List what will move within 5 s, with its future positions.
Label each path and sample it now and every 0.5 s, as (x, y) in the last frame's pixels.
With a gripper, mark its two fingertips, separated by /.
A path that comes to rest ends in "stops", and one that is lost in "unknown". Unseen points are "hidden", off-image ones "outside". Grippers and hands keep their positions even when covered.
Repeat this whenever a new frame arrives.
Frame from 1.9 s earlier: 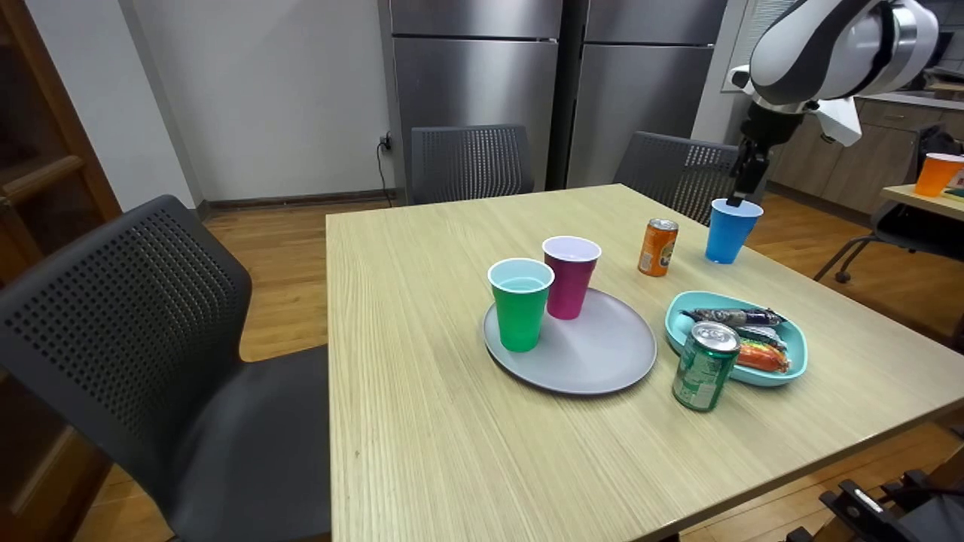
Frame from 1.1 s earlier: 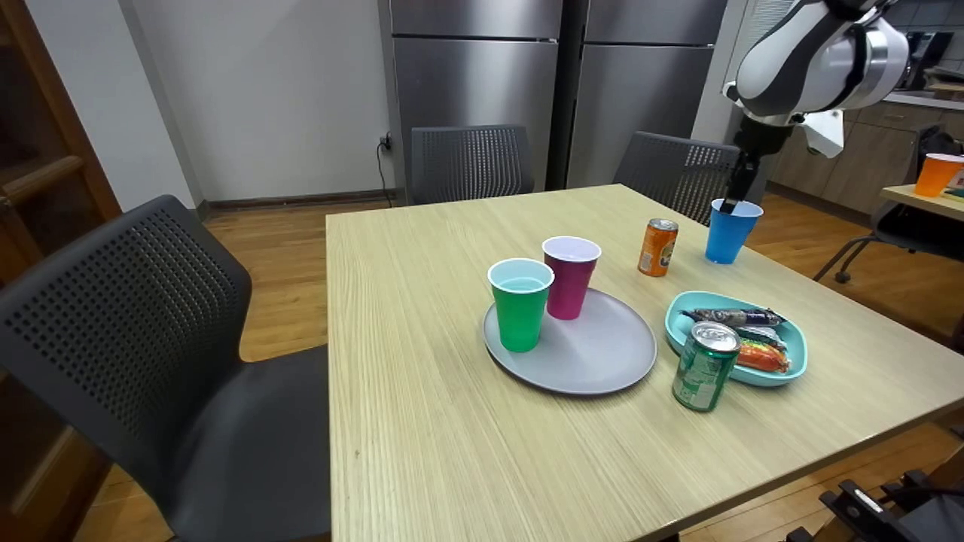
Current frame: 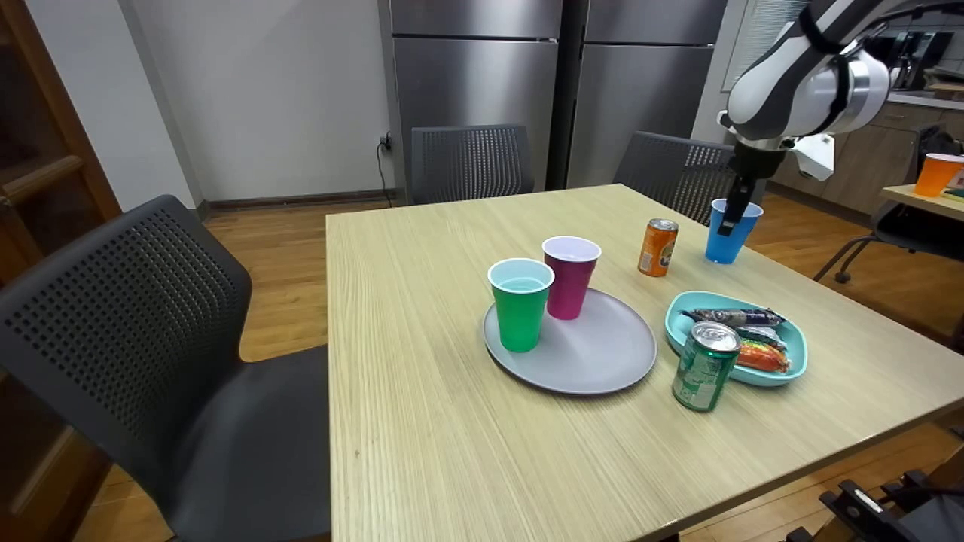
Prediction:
blue plastic cup: (732, 230) (732, 230) (732, 230) (732, 230) (732, 230) (732, 230) (730, 230) (728, 221) (732, 197) (741, 191) (751, 204)
gripper: (729, 211)/(725, 234) (733, 214)/(729, 237) (733, 213)/(730, 234) (731, 213)/(727, 233) (728, 217)/(724, 236) (725, 225)/(722, 238) (723, 231)/(723, 233) (724, 220)/(724, 221) (731, 193)/(730, 194) (743, 189)/(743, 190) (756, 201)/(756, 202)

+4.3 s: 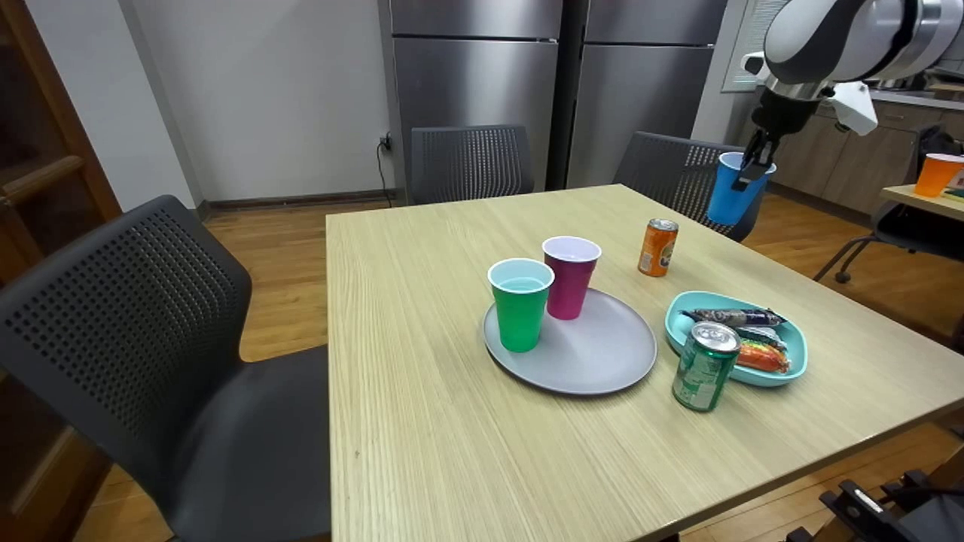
blue plastic cup: (738, 187) (747, 200) (744, 221) (715, 245) (690, 261) (671, 276) (648, 282) (631, 292) (627, 304) (629, 317) (630, 320)
gripper: (737, 188)/(737, 189) (755, 192)/(755, 193) (746, 224)/(746, 225) (711, 245)/(711, 246) (688, 264)/(688, 265) (670, 279)/(671, 280) (646, 286)/(647, 287) (630, 296)/(630, 298) (629, 310)/(629, 312) (633, 316)/(634, 318) (629, 309)/(641, 337)

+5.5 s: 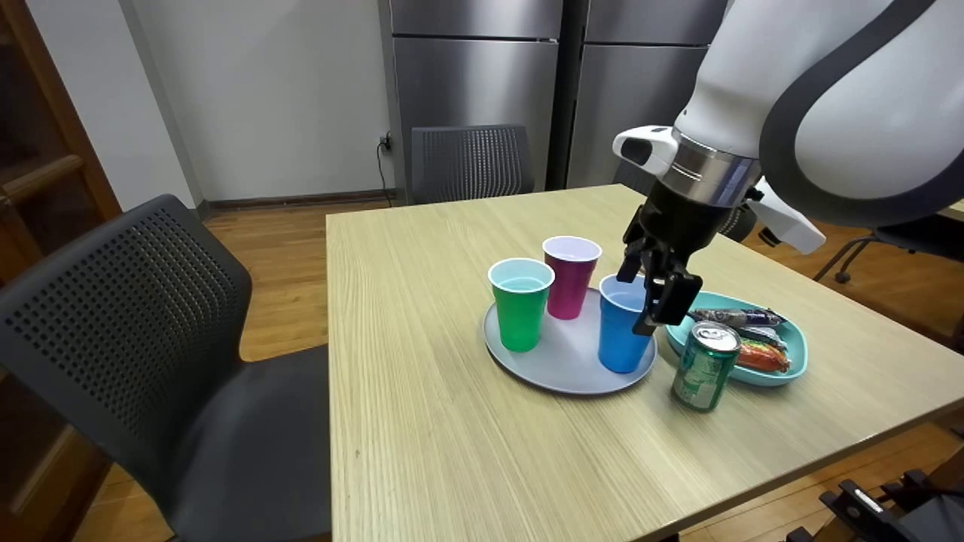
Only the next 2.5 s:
gripper: (621, 282)/(641, 332) (633, 251)/(653, 299) (665, 218)/(684, 264) (685, 224)/(705, 269) (708, 238)/(727, 277) (725, 224)/(738, 257)

